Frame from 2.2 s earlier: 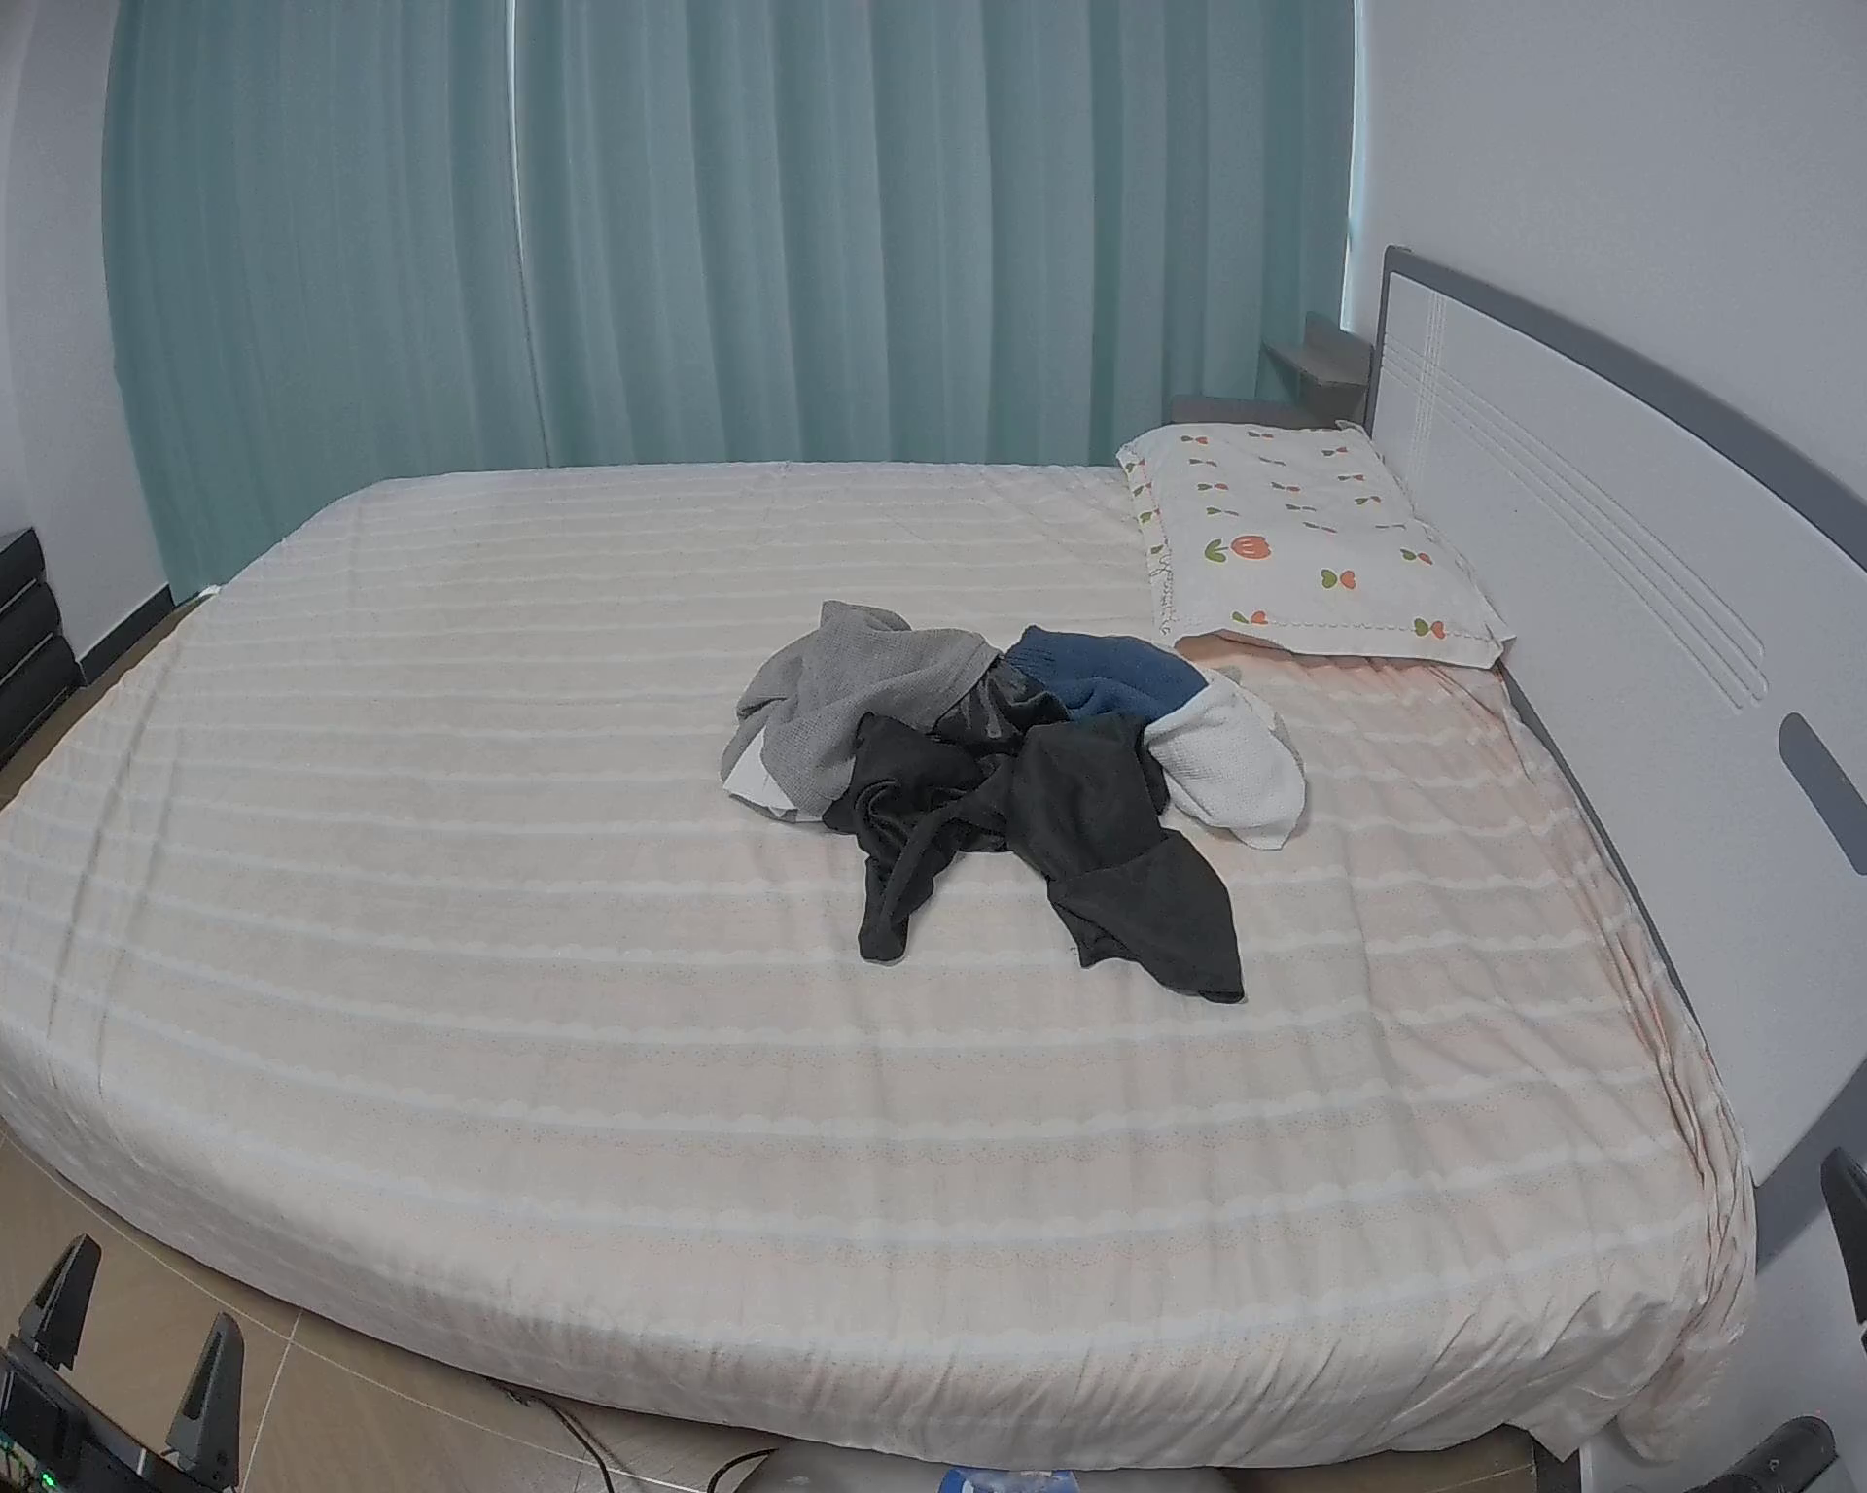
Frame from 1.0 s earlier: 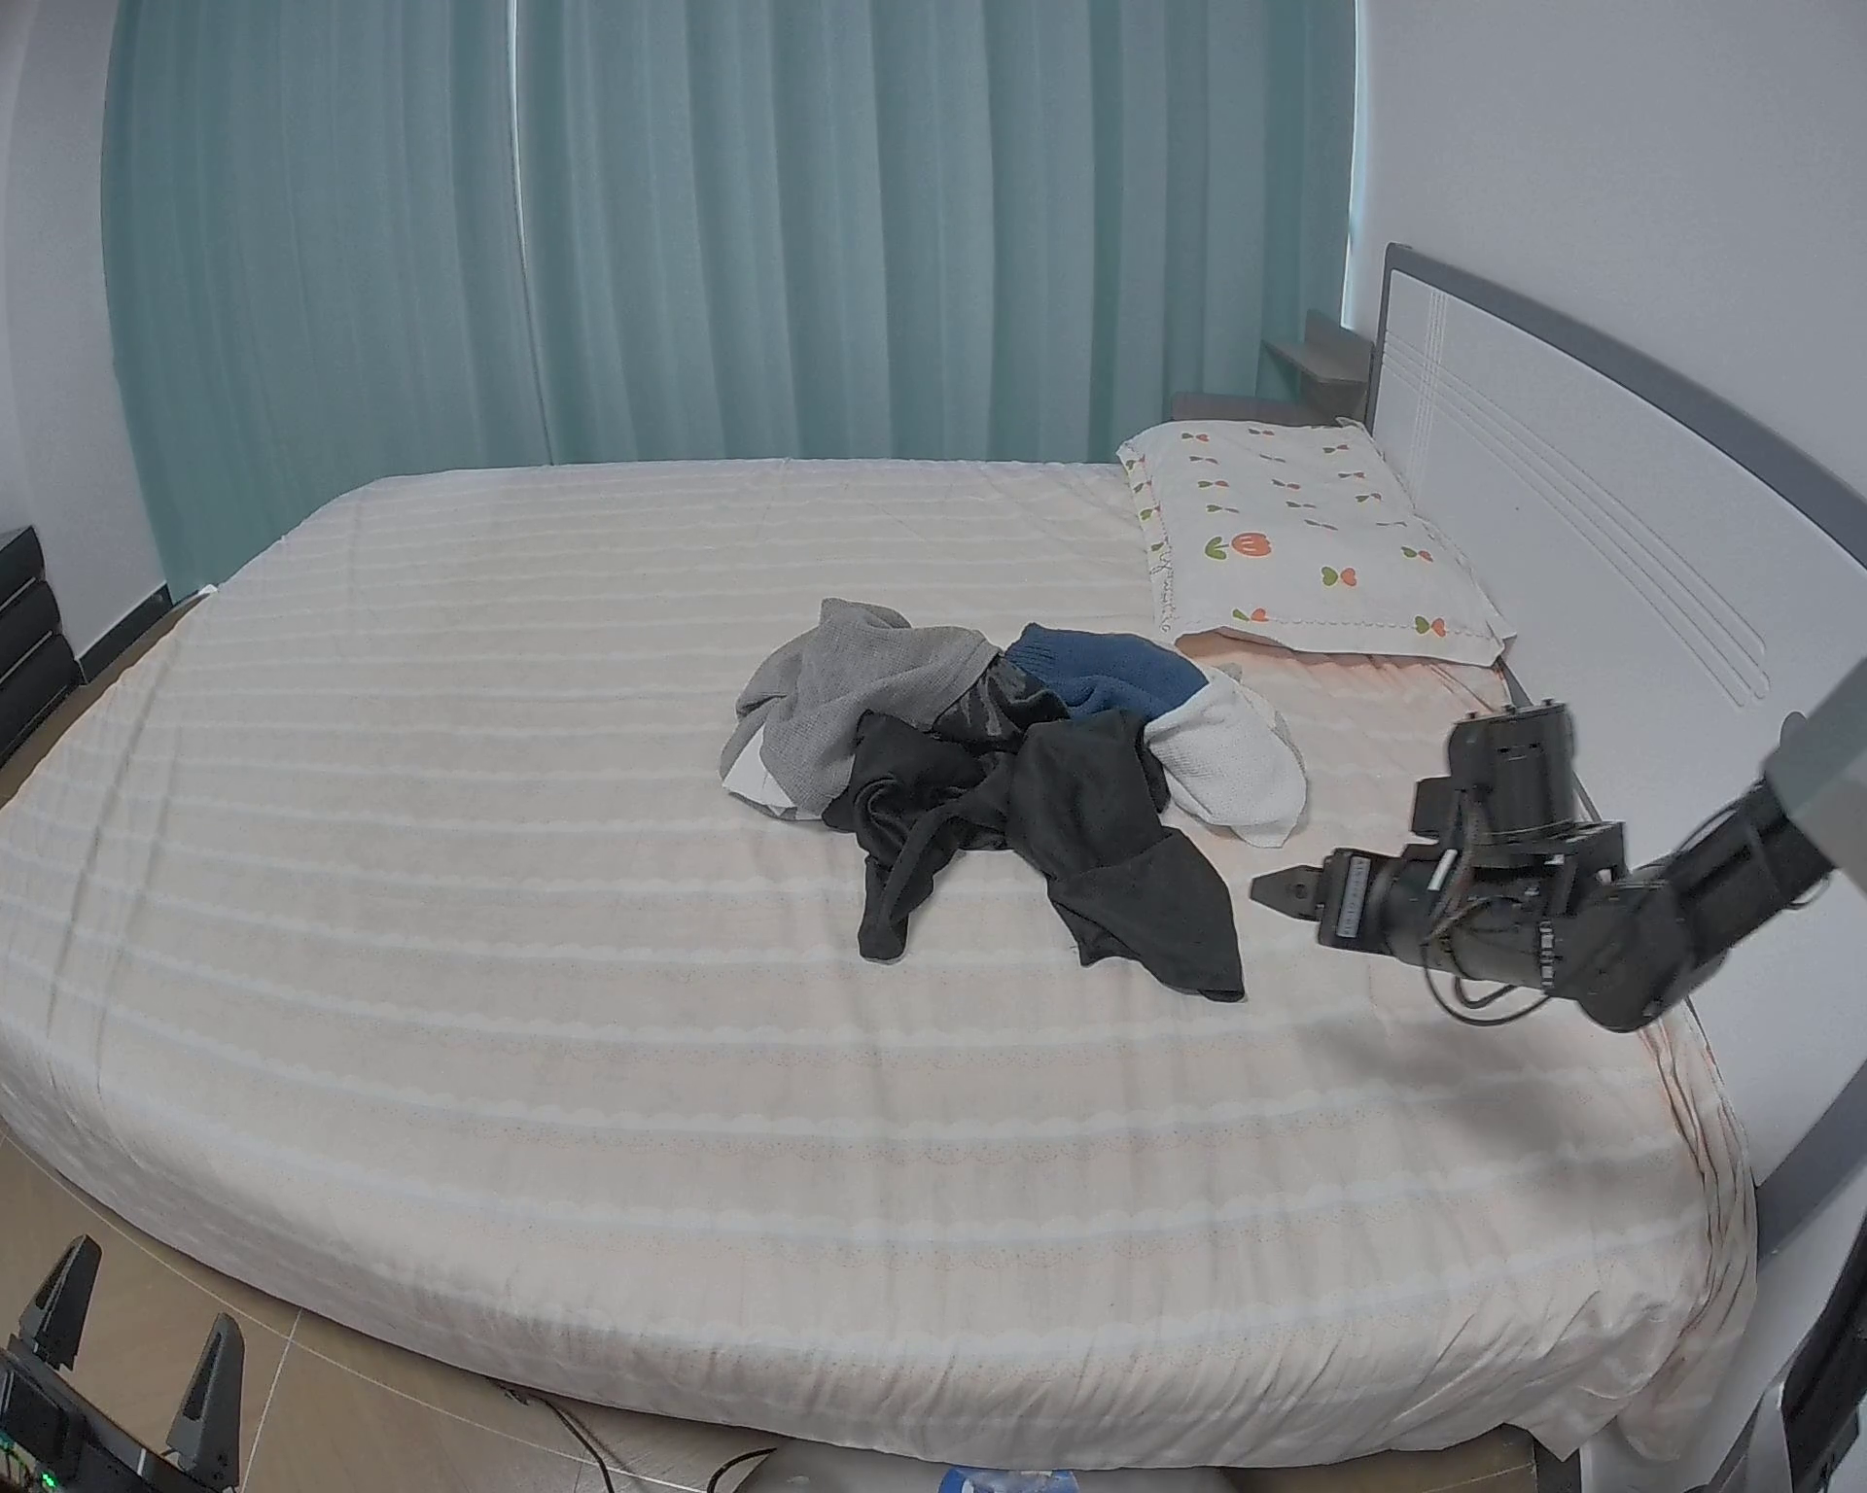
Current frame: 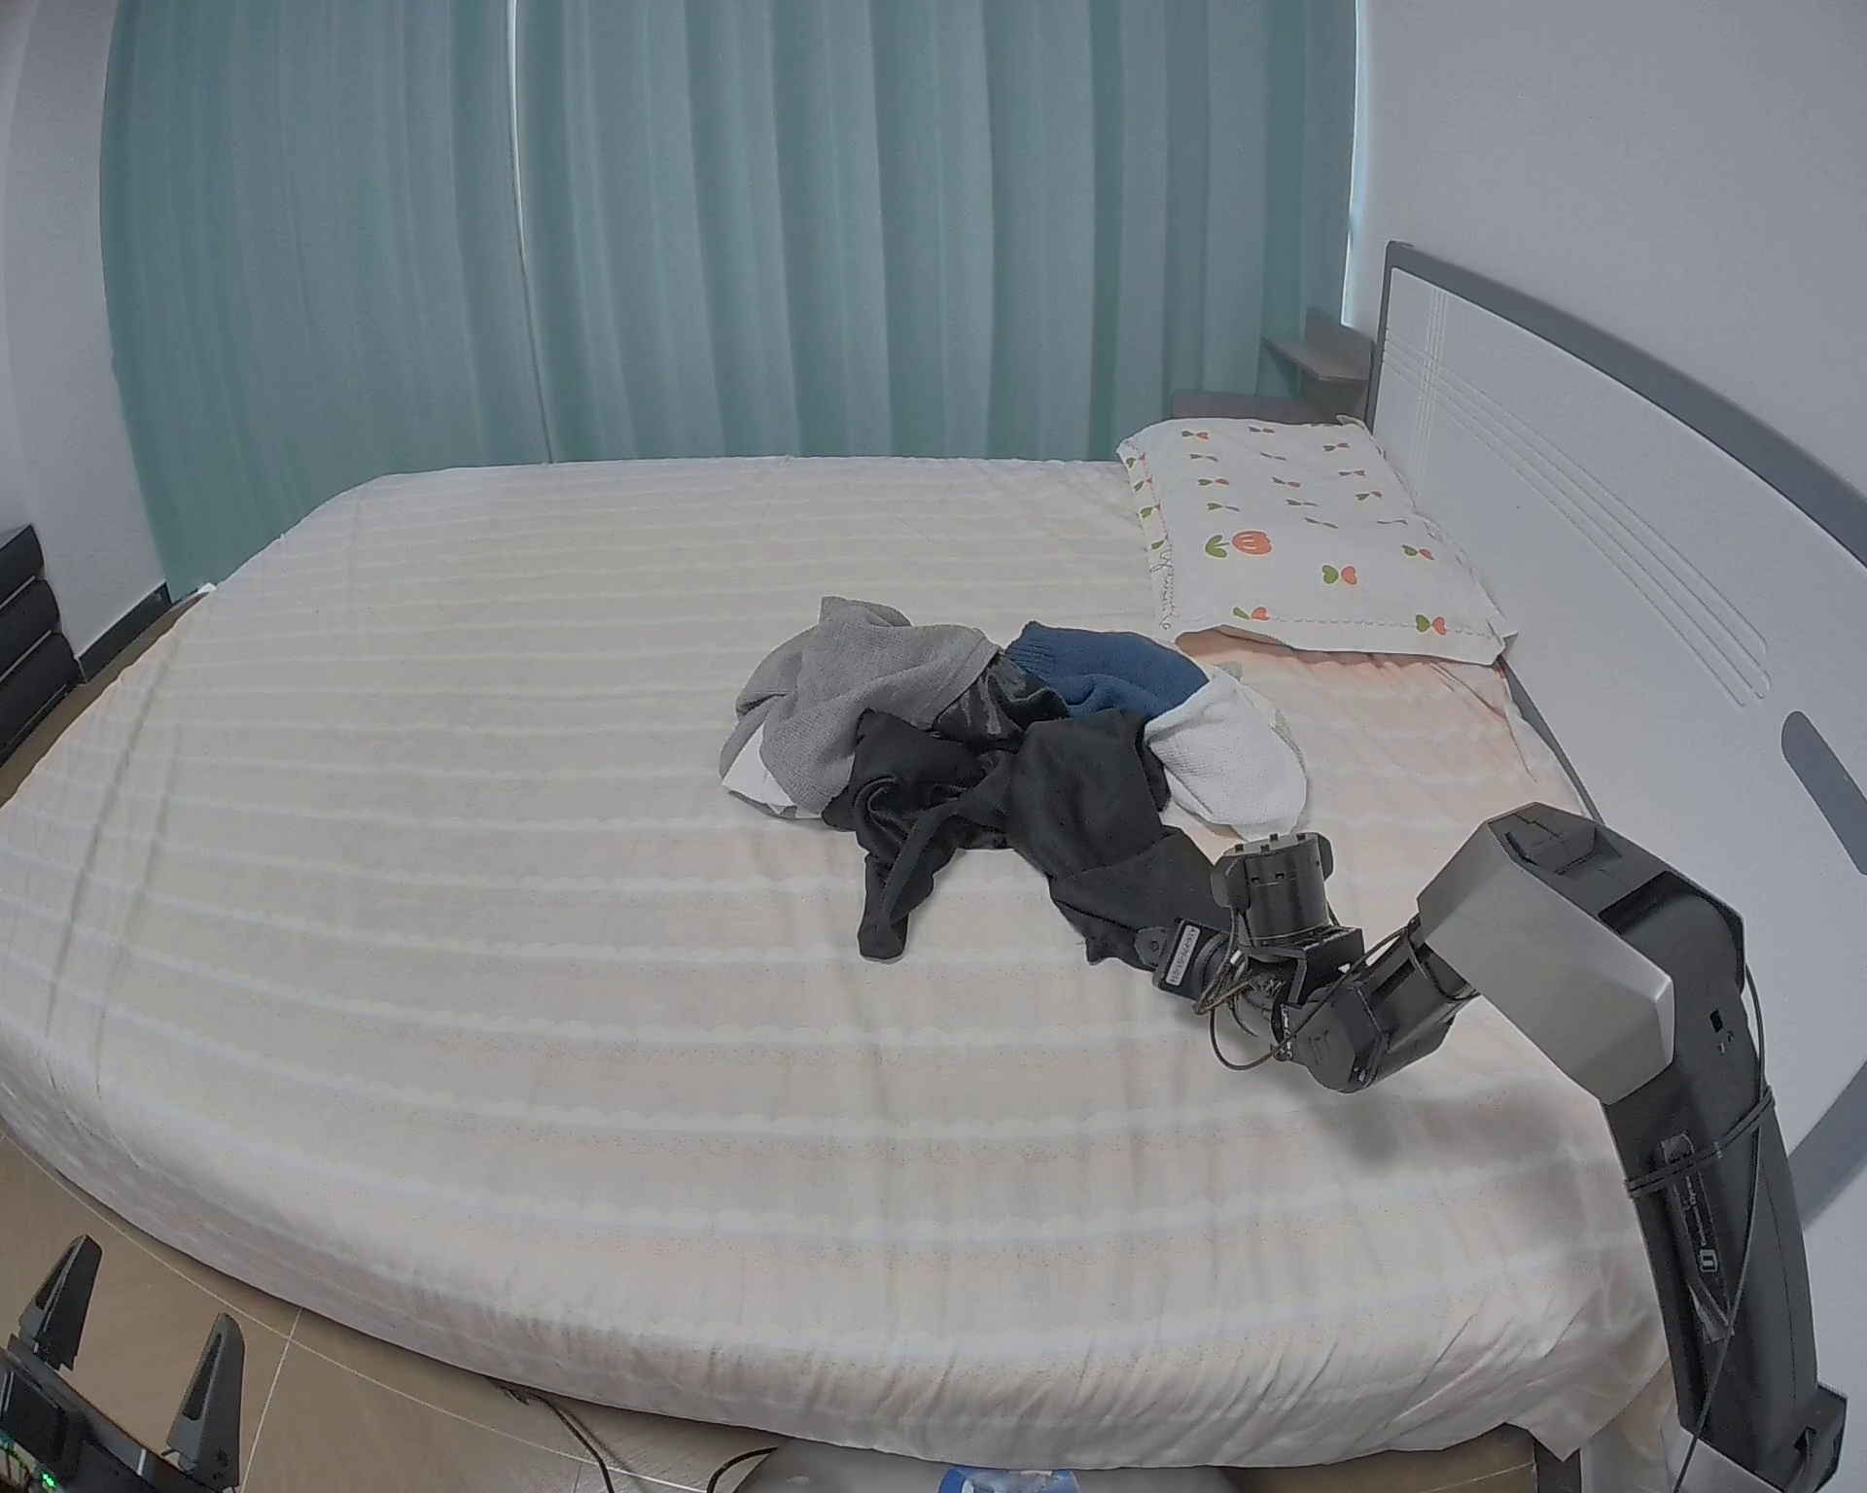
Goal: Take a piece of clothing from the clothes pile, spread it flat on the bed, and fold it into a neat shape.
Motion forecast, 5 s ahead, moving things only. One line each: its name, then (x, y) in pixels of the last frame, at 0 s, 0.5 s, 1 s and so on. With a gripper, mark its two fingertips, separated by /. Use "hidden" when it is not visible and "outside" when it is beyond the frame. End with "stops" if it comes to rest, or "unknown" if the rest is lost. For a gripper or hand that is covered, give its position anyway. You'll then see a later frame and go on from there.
black T-shirt: (1044, 831) (1036, 838) (1028, 844) (1047, 899) (1075, 953) (1086, 956) (1097, 957) (1109, 959) stops
robot's left gripper: (98, 1244)/(230, 1321) (98, 1244)/(230, 1321) (98, 1244)/(230, 1321) (97, 1243)/(232, 1323) (22, 1113)/(146, 1211) (258, 1021)/(402, 1139) (592, 1002)/(745, 1065) (785, 1007)/(931, 1042) (848, 988)/(982, 1013) (858, 953)/(987, 982) (872, 955)/(879, 955)
robot's right gripper: (1149, 926)/(1242, 959) (1179, 930)/(1186, 933) (1142, 940)/(1150, 943) (1226, 939)/(1232, 943) (1272, 1000)/(1278, 1002) (1289, 966)/(1294, 968) (1304, 941)/(1309, 944) (1331, 915)/(1335, 918) (1373, 878)/(1376, 882) (1398, 851)/(1401, 856) (1413, 840)/(1416, 845)

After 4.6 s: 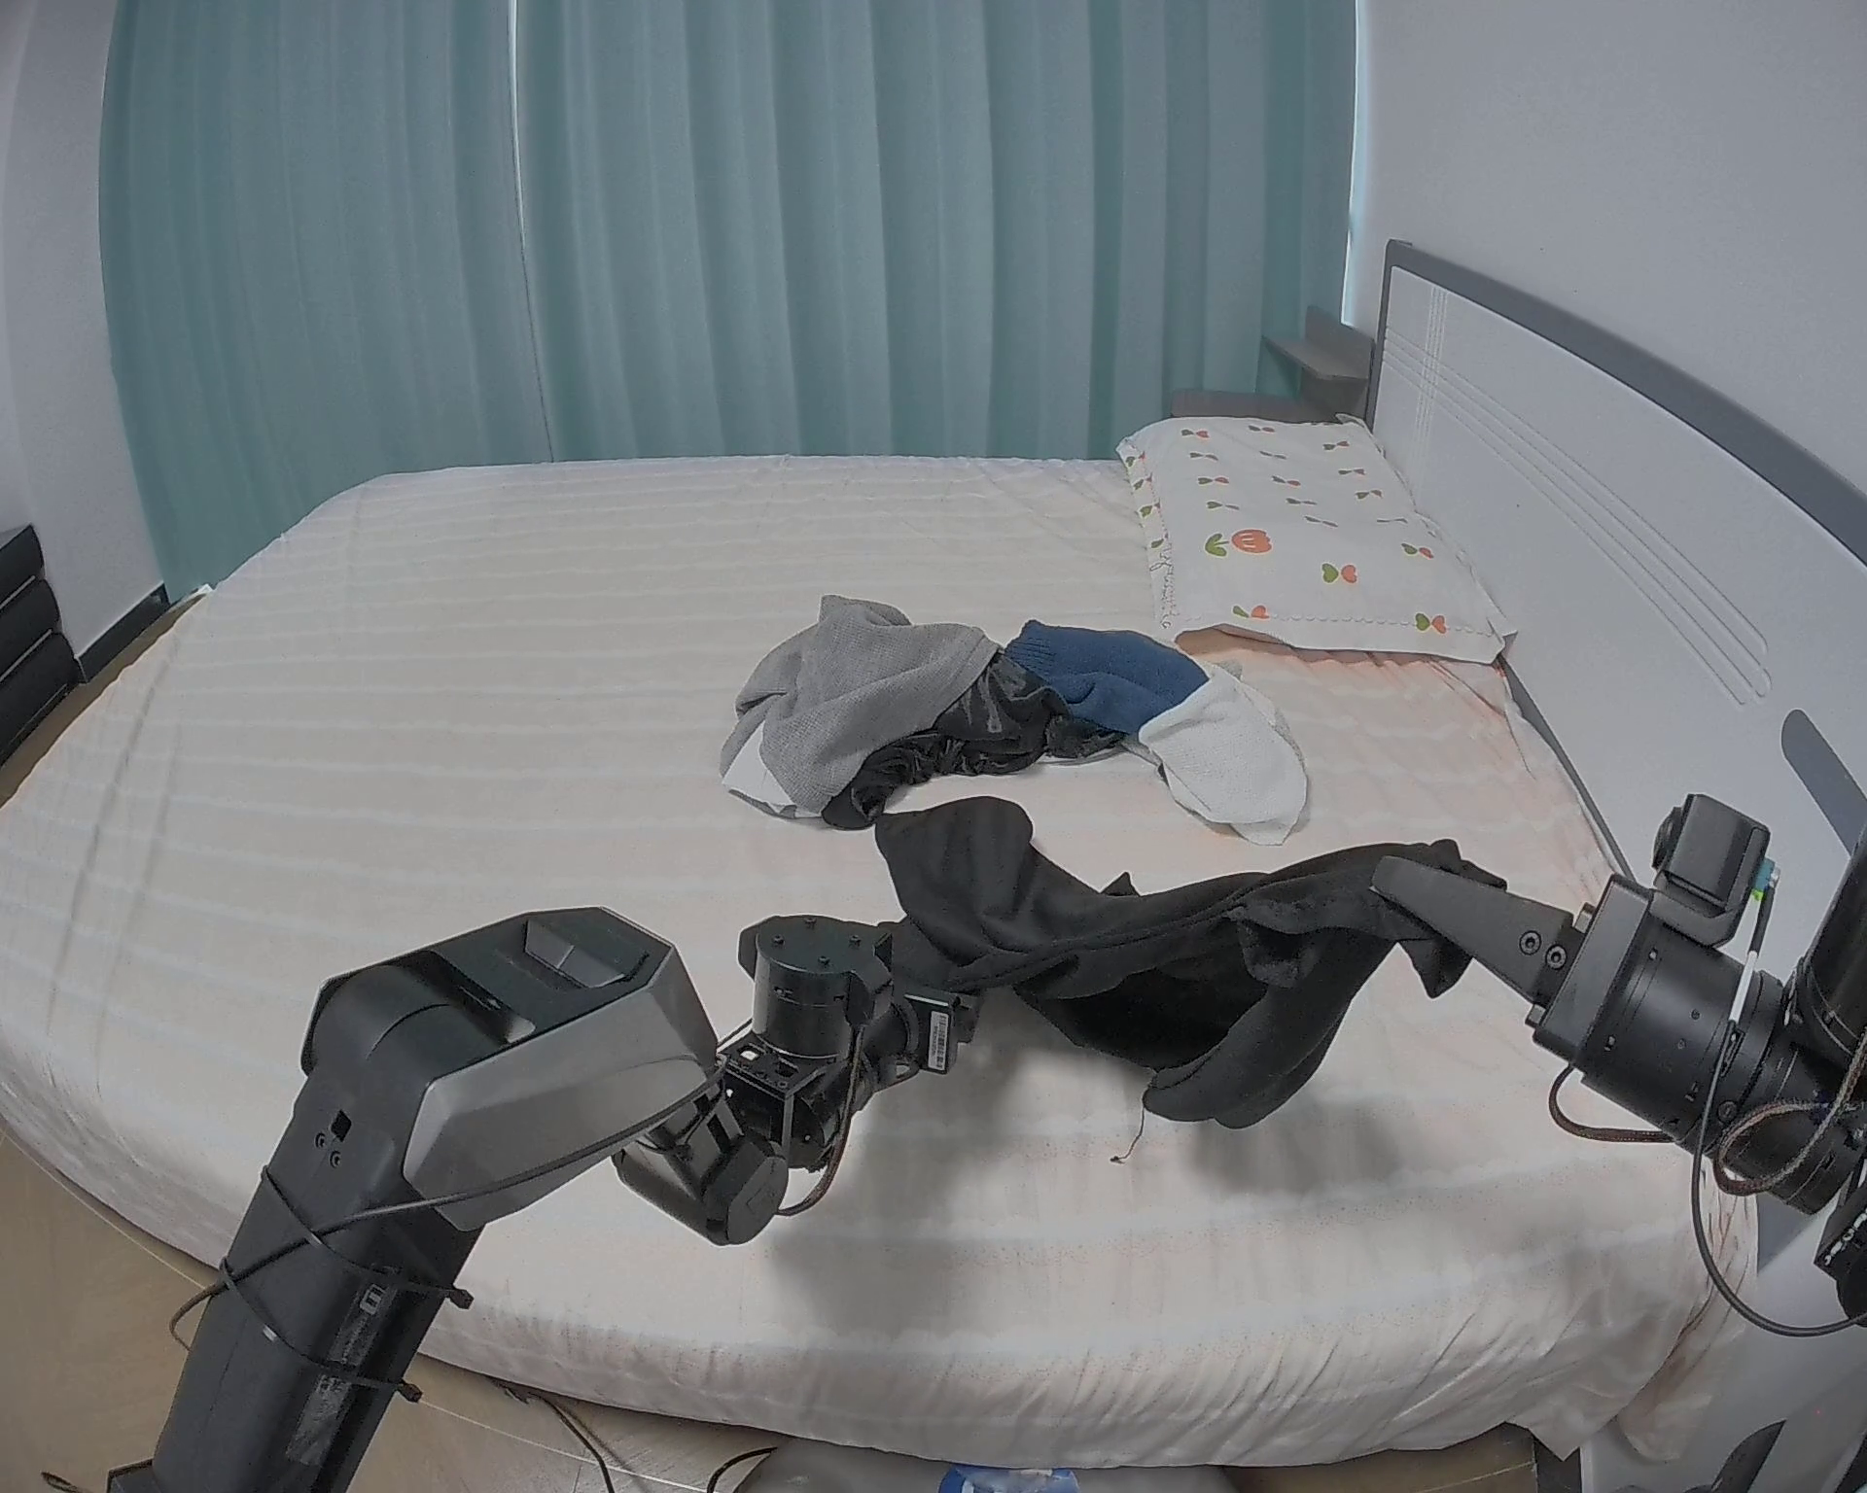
black T-shirt: (1132, 951) (1119, 962) (1107, 953) (1085, 902) (1040, 1001) (1014, 1014) (1009, 1010) (1014, 1004) (1033, 995) (1054, 997) (1063, 1011)
robot's left gripper: (858, 949)/(973, 973) (860, 960)/(867, 960) (769, 864)/(778, 862) (637, 807)/(644, 802) (625, 916)/(630, 910) (595, 954)/(600, 948) stops
robot's right gripper: (1399, 851)/(1402, 855) (1417, 838)/(1420, 843) (1440, 767)/(1443, 773) (1456, 642)/(1459, 649) (1368, 816)/(1373, 820) (1337, 841)/(1344, 844) (1339, 832)/(1346, 835) (1347, 811)/(1353, 815) (1367, 781)/(1373, 785) (1356, 769)/(1361, 774) (1339, 778)/(1345, 783)

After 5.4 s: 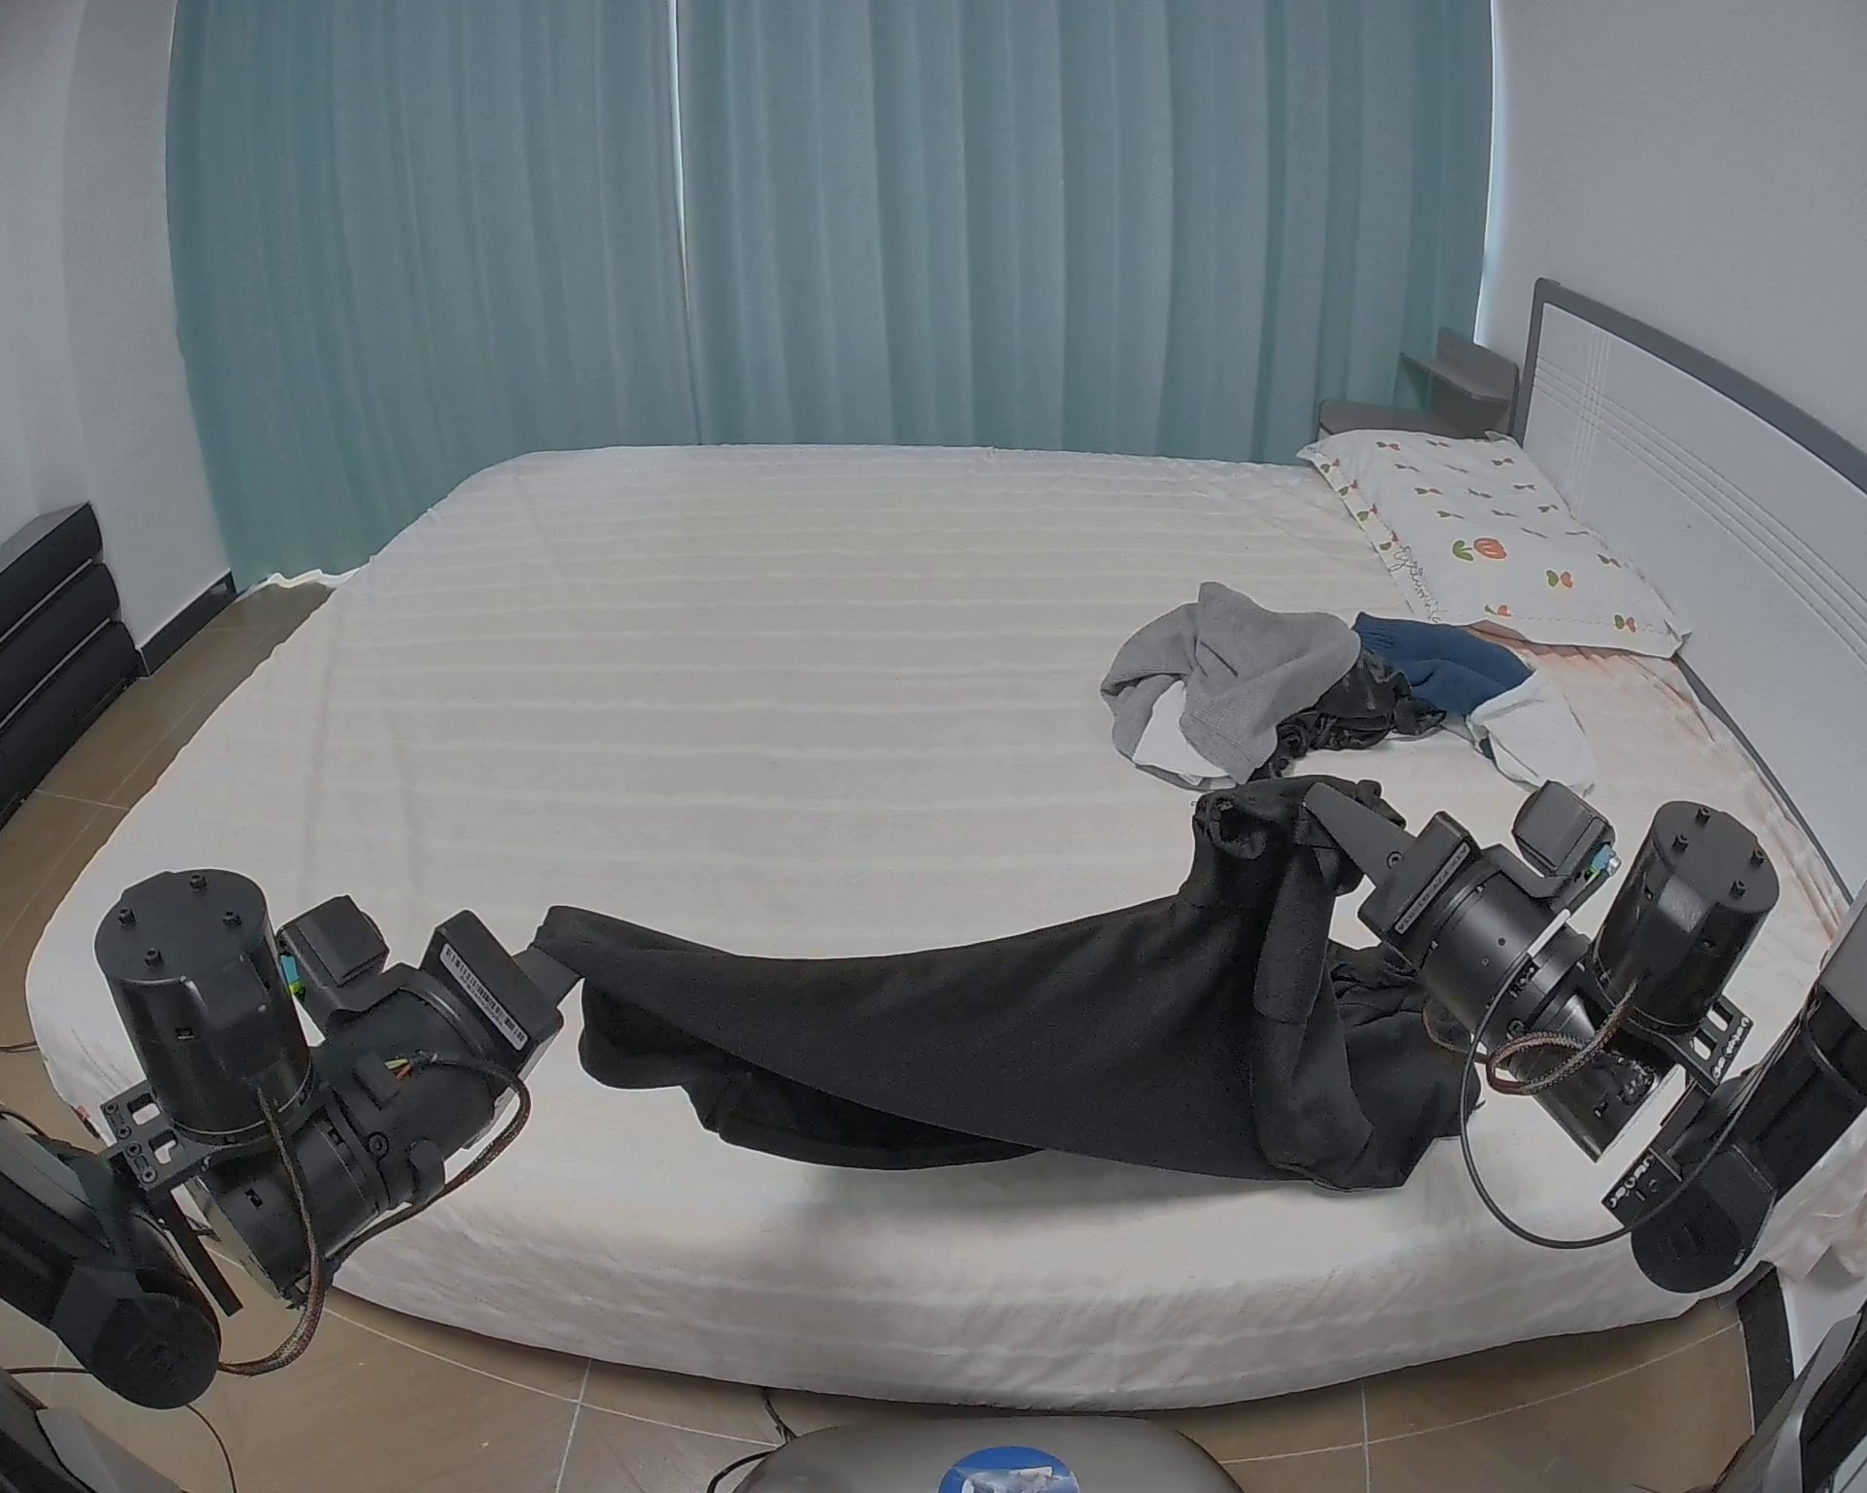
black T-shirt: (1068, 1021) (1068, 1030) (1068, 1038) (1069, 1026) (1071, 1000) (1074, 974) (1052, 812) (1040, 763) (1044, 885) (1040, 1005) (1037, 1071)
robot's left gripper: (593, 945)/(598, 938) (593, 939)/(597, 933) (594, 937)/(599, 931) (596, 940)/(600, 933) (594, 940)/(598, 934) (586, 924)/(591, 918) (536, 731)/(541, 722) (618, 571)/(624, 562) (724, 667)/(730, 660) (779, 751)/(784, 745) (762, 858)/(805, 814)
robot's right gripper: (1326, 781)/(1332, 786) (1323, 783)/(1328, 789) (1323, 785)/(1328, 790) (1323, 785)/(1328, 790) (1330, 776)/(1335, 781) (1407, 690)/(1411, 697) (1593, 406)/(1597, 417) (1563, 221)/(1570, 231) (1407, 401)/(1413, 408) (1346, 612)/(1352, 617) (1289, 729)/(1335, 762)

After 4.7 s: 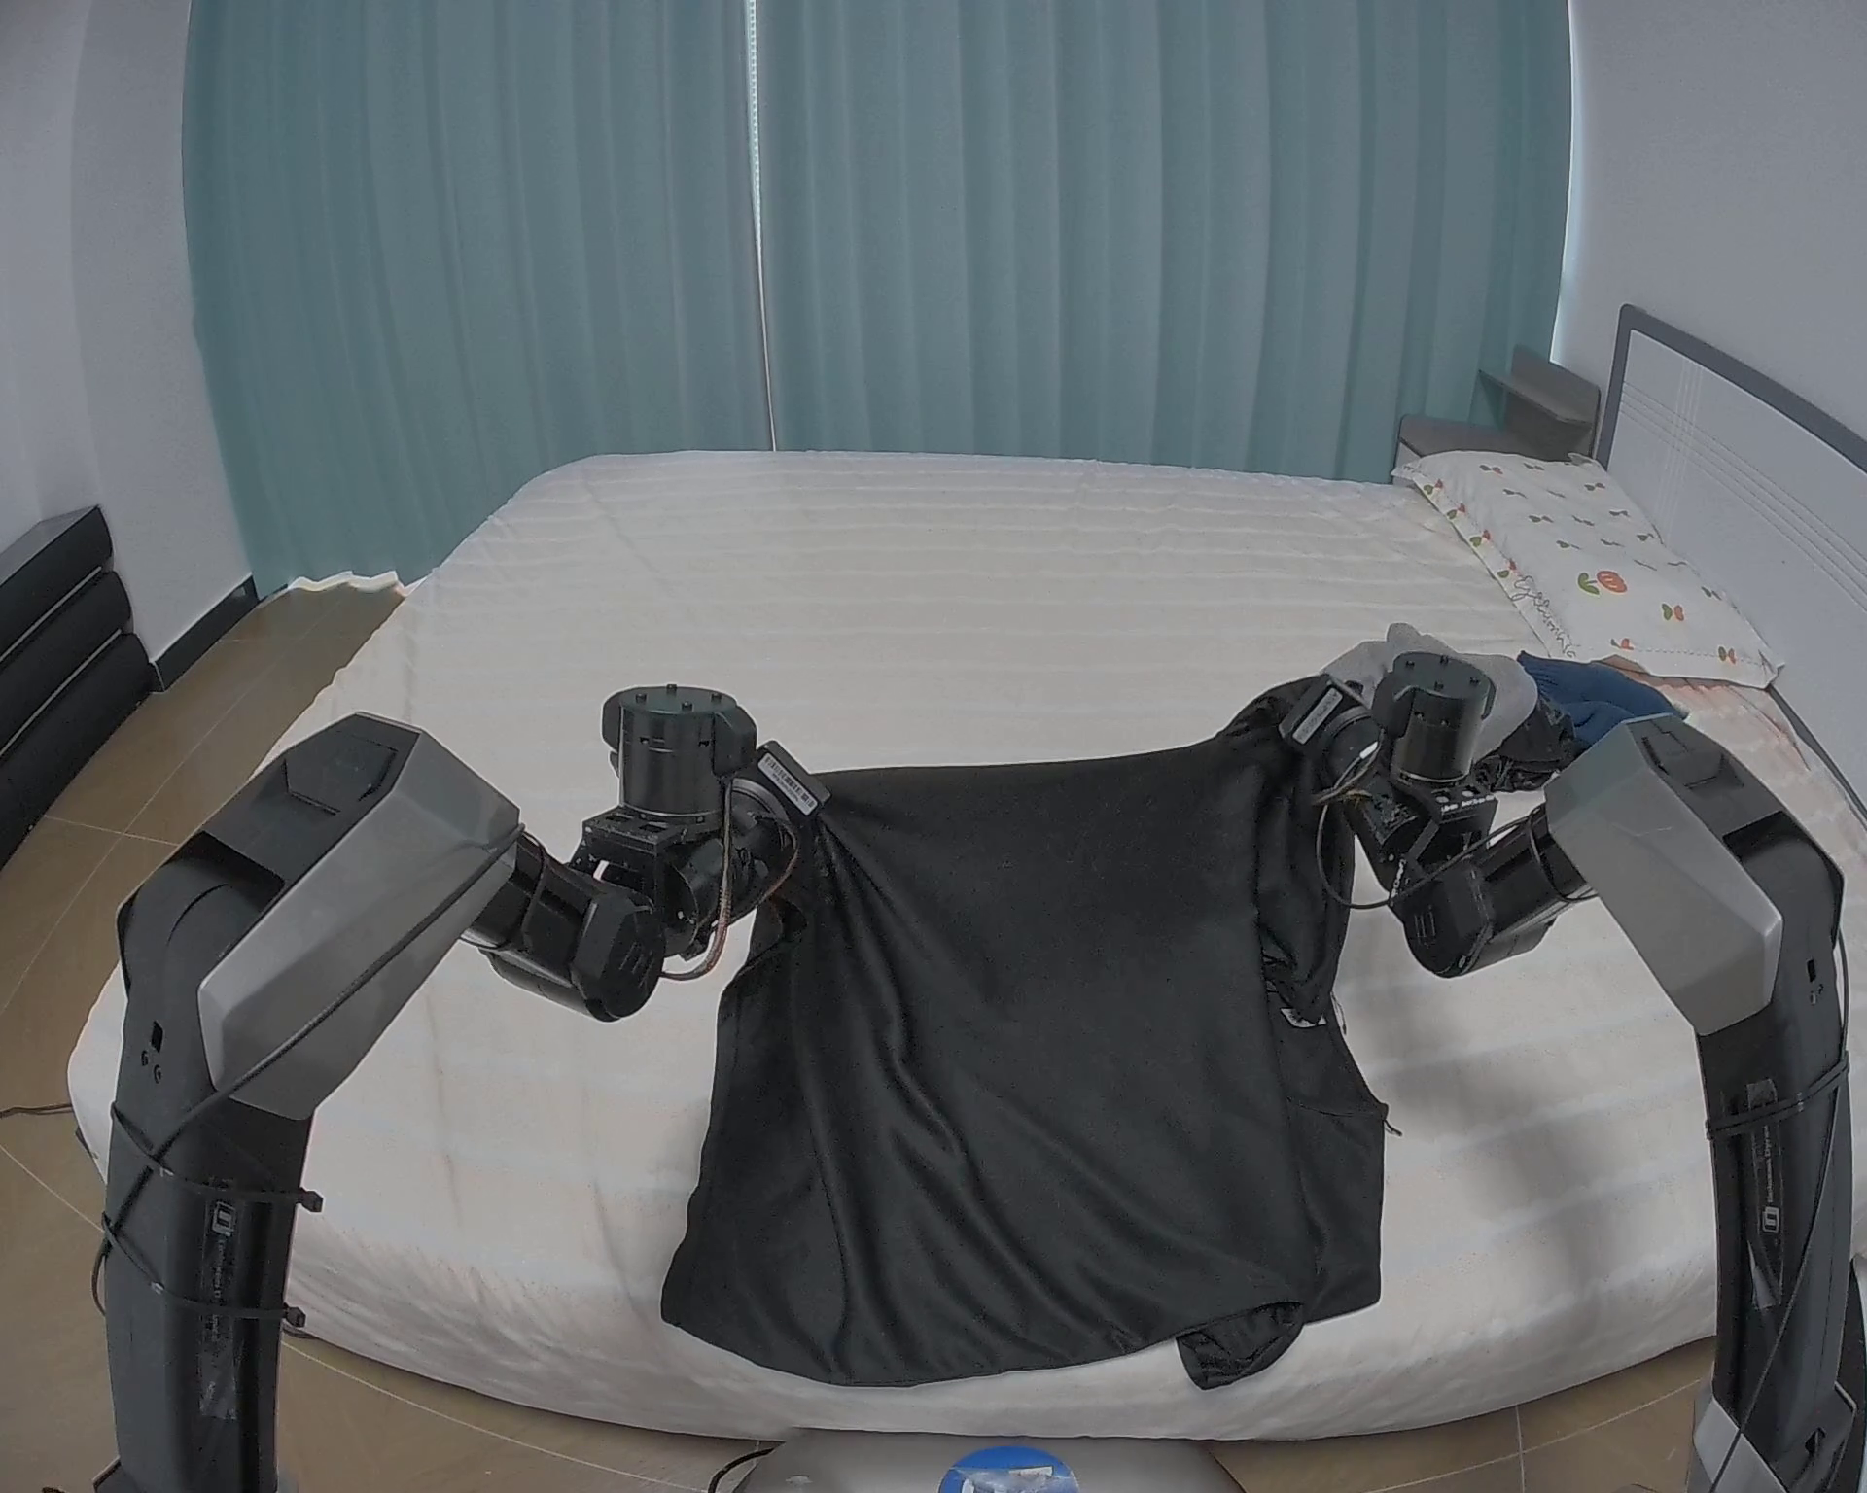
black T-shirt: (1039, 1050) (1036, 1085) (1033, 1090) (1031, 1095) (1030, 1096) (1030, 1095) (1034, 1089) (1040, 1082) stops
robot's left gripper: (786, 799)/(791, 793) (719, 894)/(800, 810) (669, 955)/(747, 868) (646, 965)/(717, 864) (634, 1009)/(682, 890) (635, 1032)/(681, 917) (636, 1038)/(681, 924) (637, 1046)/(682, 932) (639, 1048)/(686, 935) (648, 1044)/(703, 938) (668, 968)/(738, 881)
robot's right gripper: (1330, 680)/(1337, 685) (1277, 751)/(1364, 810) (1326, 802)/(1403, 867) (1343, 846)/(1408, 924) (1321, 884)/(1382, 962) (1334, 888)/(1337, 893) (1368, 738)/(1372, 743) (1385, 751)/(1389, 756) (1353, 806)/(1408, 880) (1374, 872)/(1431, 951) (1377, 946)/(1427, 1037)

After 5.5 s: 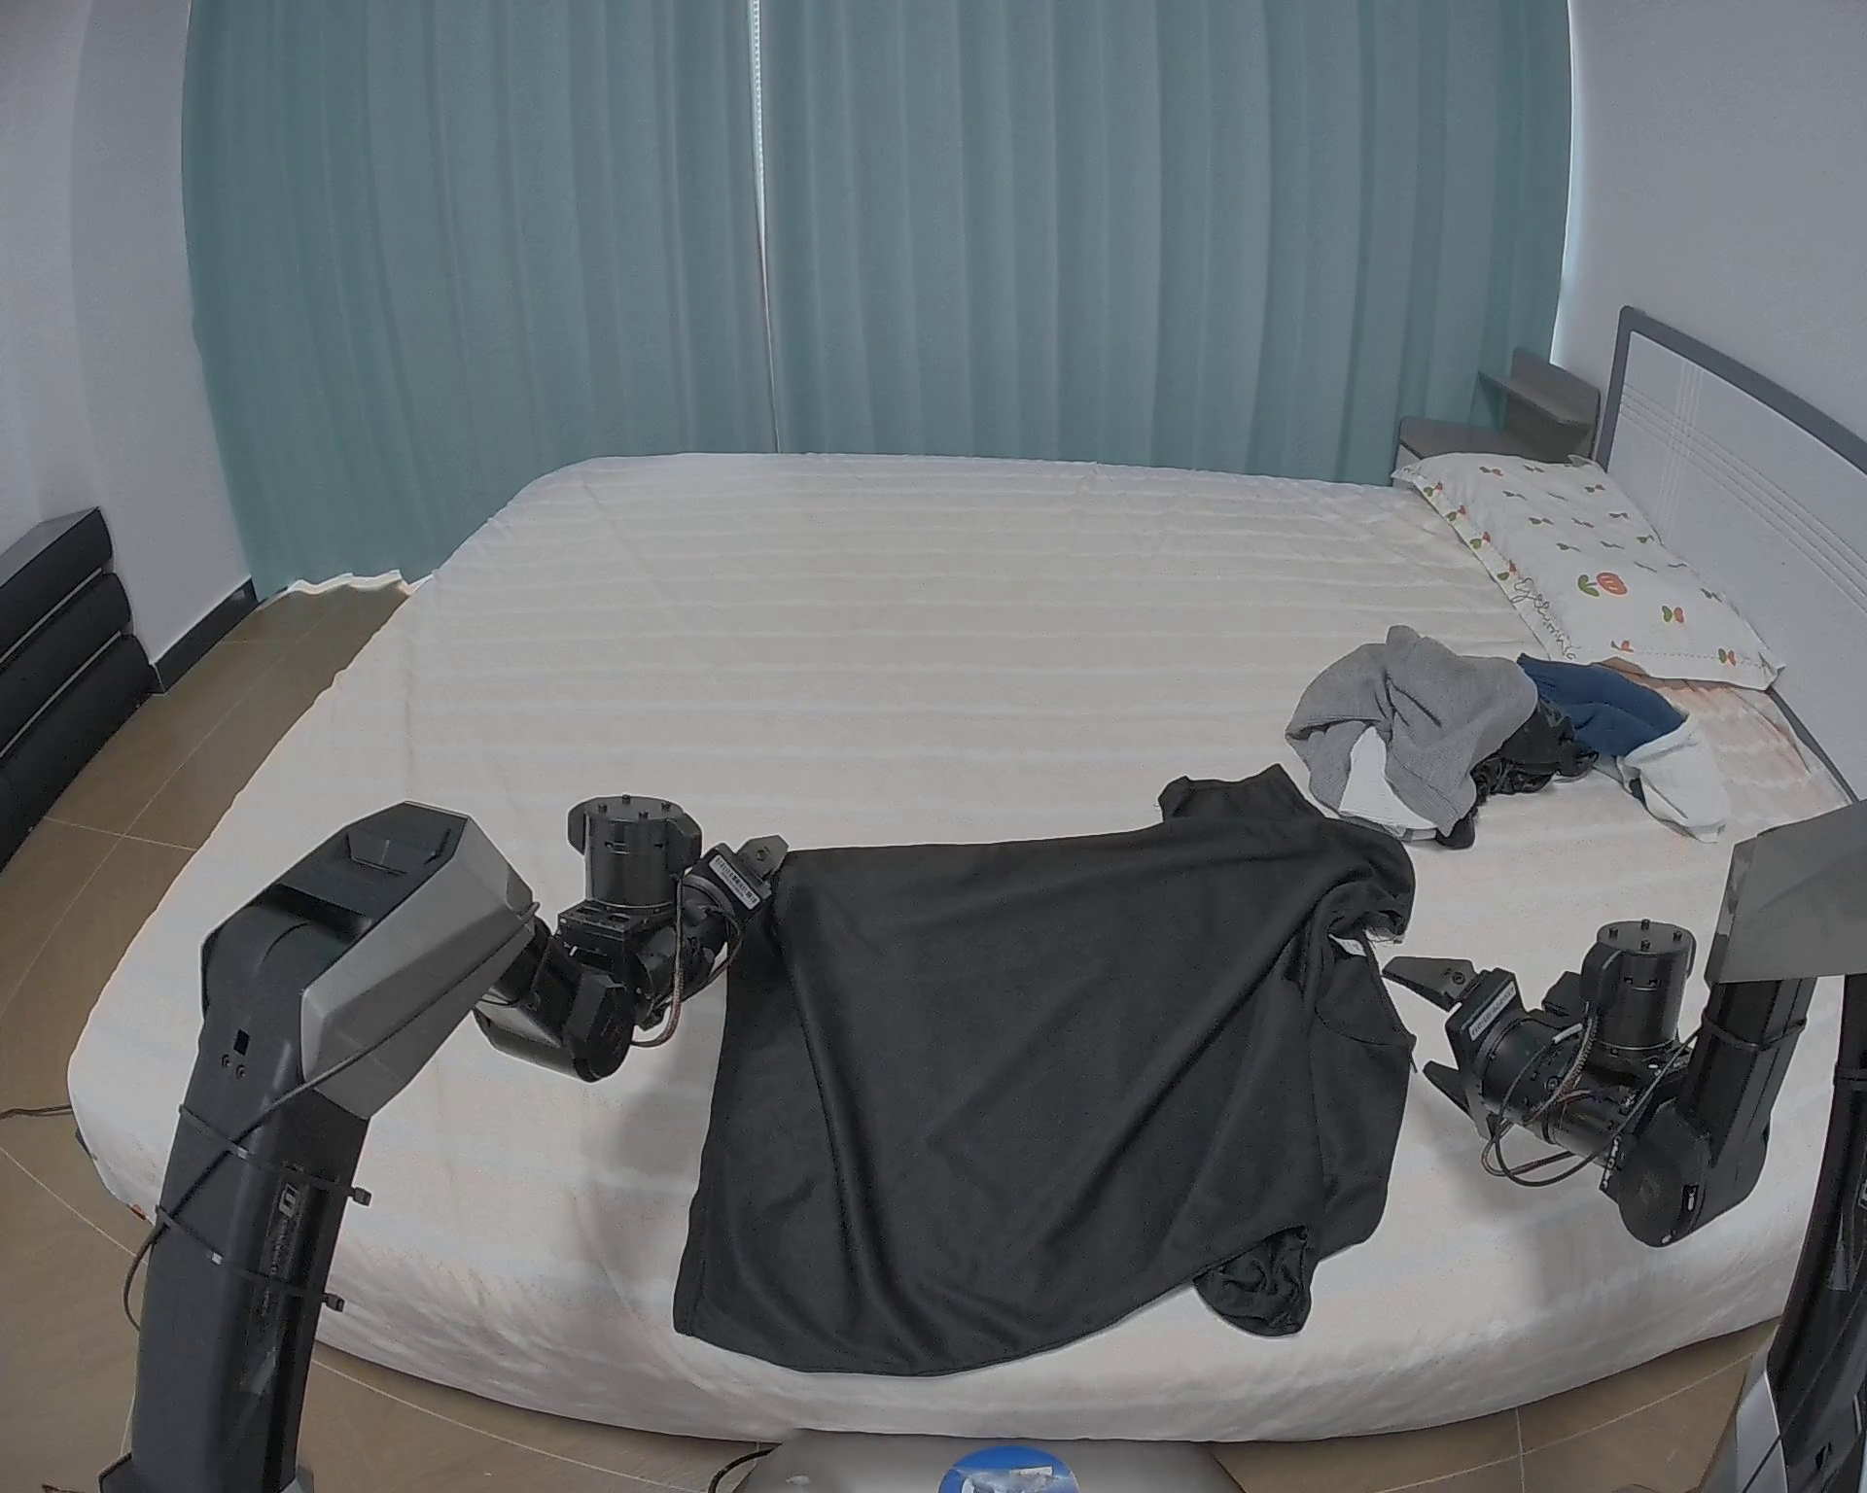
black T-shirt: (1047, 1073) (1040, 1062) (1033, 1051) (1030, 1048) (1030, 1049) (1030, 1050) (1031, 1032) (1033, 1003) (1036, 974) stops
robot's left gripper: (700, 924)/(777, 849) (731, 870)/(736, 866) (673, 737)/(676, 732) (649, 811)/(710, 753) (632, 868)/(690, 785) (600, 868)/(646, 769) (584, 987)/(639, 883) (592, 1169)/(659, 1066) (635, 1206)/(716, 1119) (667, 1181)/(756, 1104) (687, 1135)/(737, 1096)
robot's right gripper: (1396, 956)/(1432, 1054) (1395, 963)/(1431, 1062) (1399, 961)/(1433, 1059) (1393, 986)/(1431, 1081) (1394, 1006)/(1435, 1100) (1386, 1025)/(1431, 1115) (1381, 1036)/(1427, 1126) (1378, 1064)/(1427, 1151) (1355, 1063)/(1413, 1140) (1359, 1075)/(1412, 1158) (1365, 1071)/(1418, 1154)

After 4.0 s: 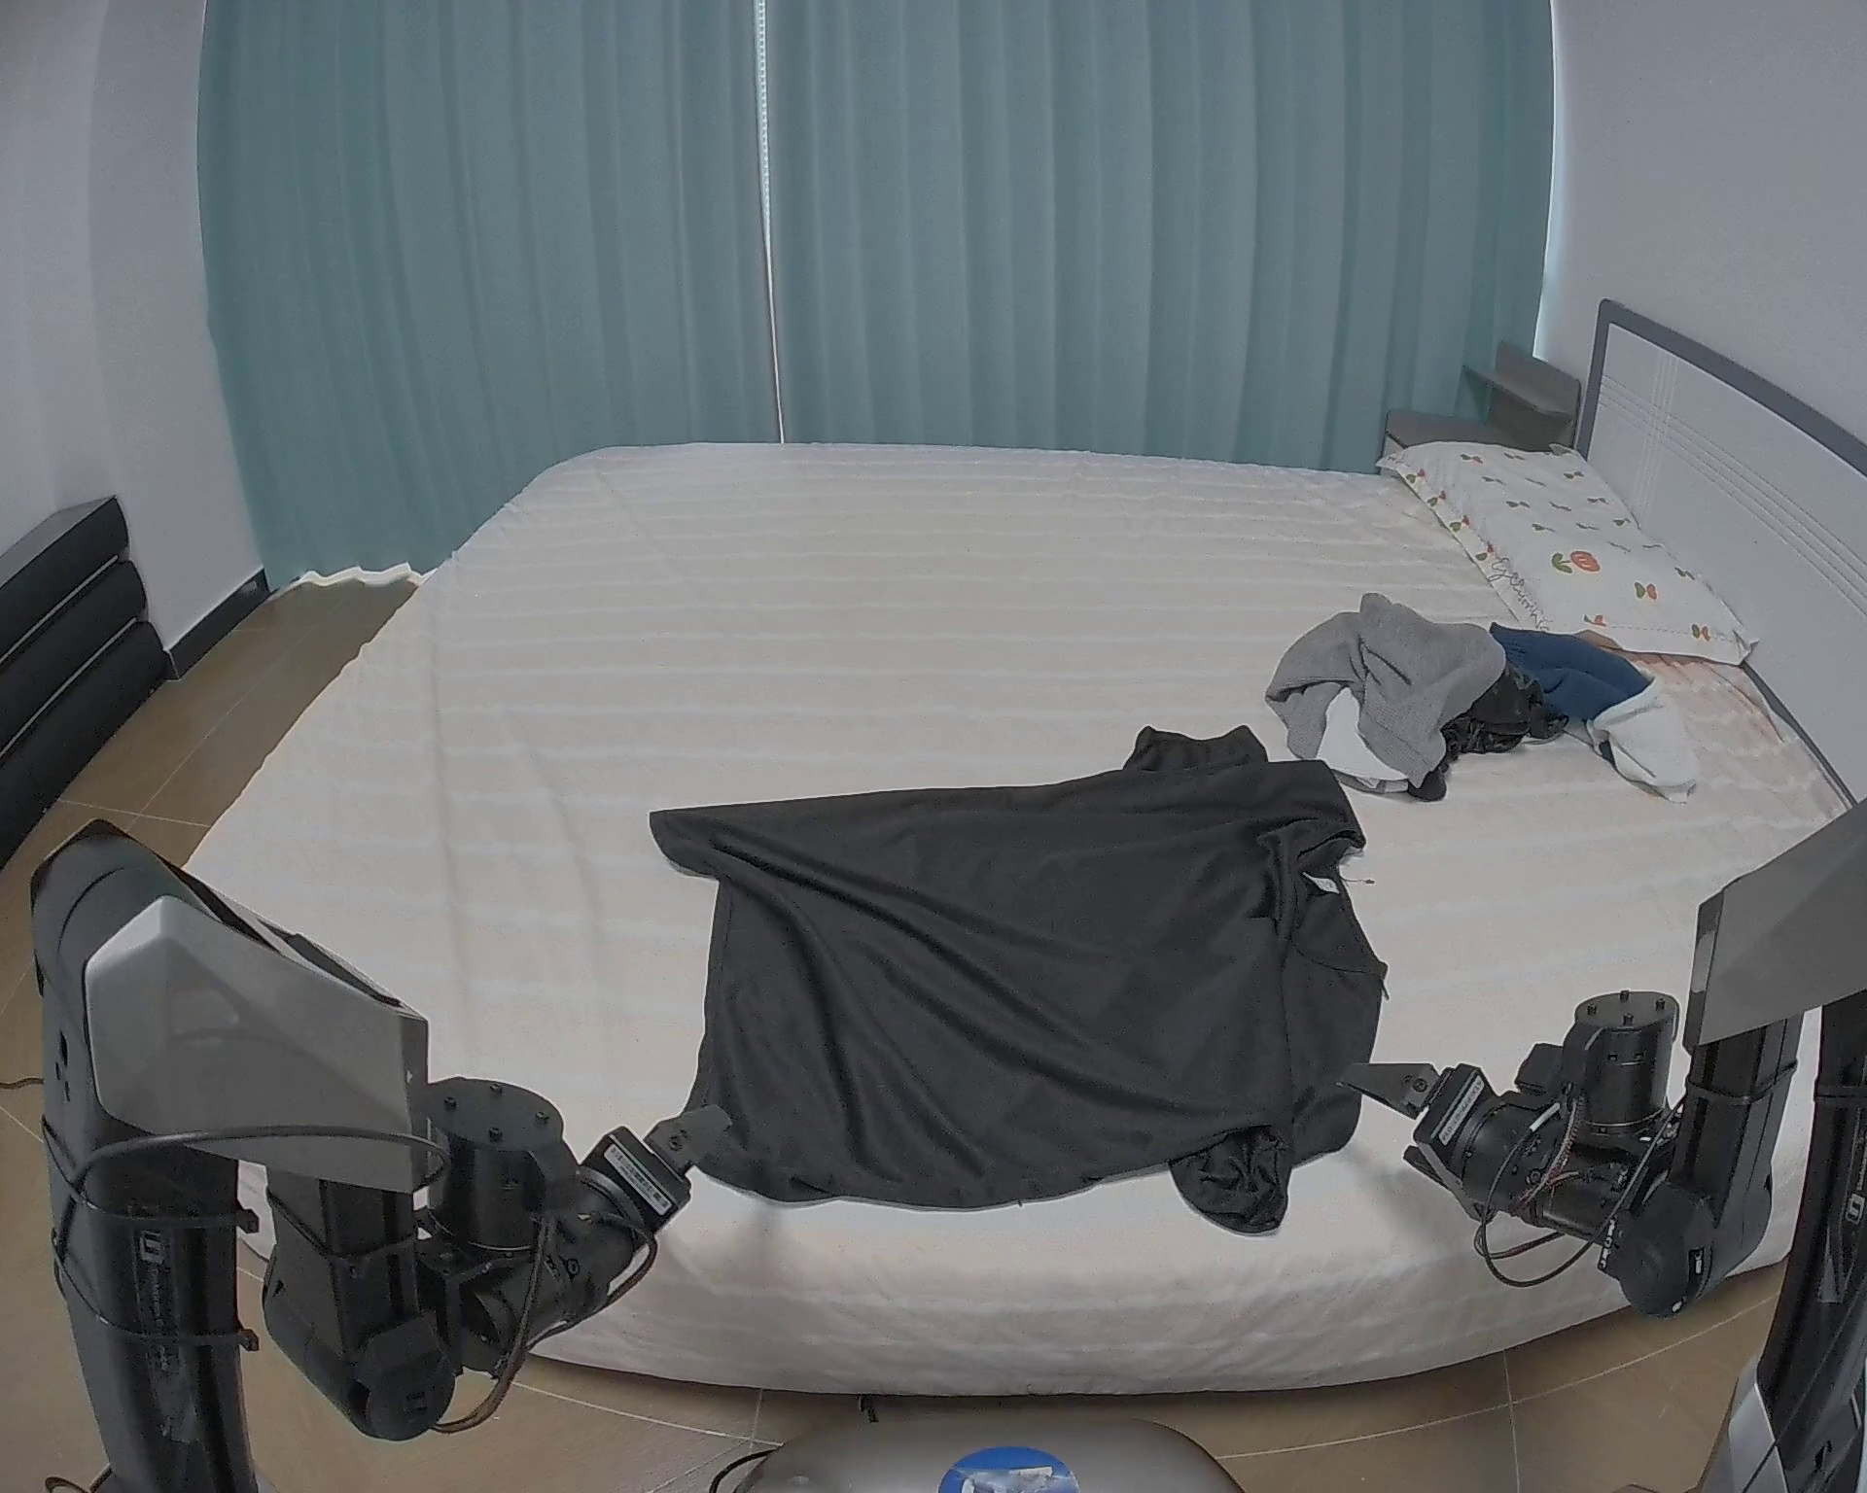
black T-shirt: (1036, 974) (1032, 974) (1028, 974) (1024, 974) (1012, 964) (1007, 960) (1004, 959) (999, 950) stops
robot's left gripper: (635, 1206)/(716, 1119) (667, 1181)/(756, 1104) (687, 1135)/(737, 1096) (647, 1172)/(652, 1168) (553, 1134)/(558, 1129) (533, 1100)/(537, 1095) (540, 1110)/(544, 1105) (542, 1103)/(546, 1098) (524, 1091)/(528, 1086) stops
robot's right gripper: (1355, 1063)/(1413, 1140) (1359, 1075)/(1412, 1158) (1365, 1071)/(1418, 1154) (1369, 1074)/(1423, 1157) (1380, 1043)/(1439, 1117) (1322, 991)/(1387, 1061) (1355, 972)/(1358, 975) (1332, 904)/(1336, 907) (1296, 856)/(1356, 927) (1276, 981)/(1340, 1053) (1225, 1009)/(1295, 1078)

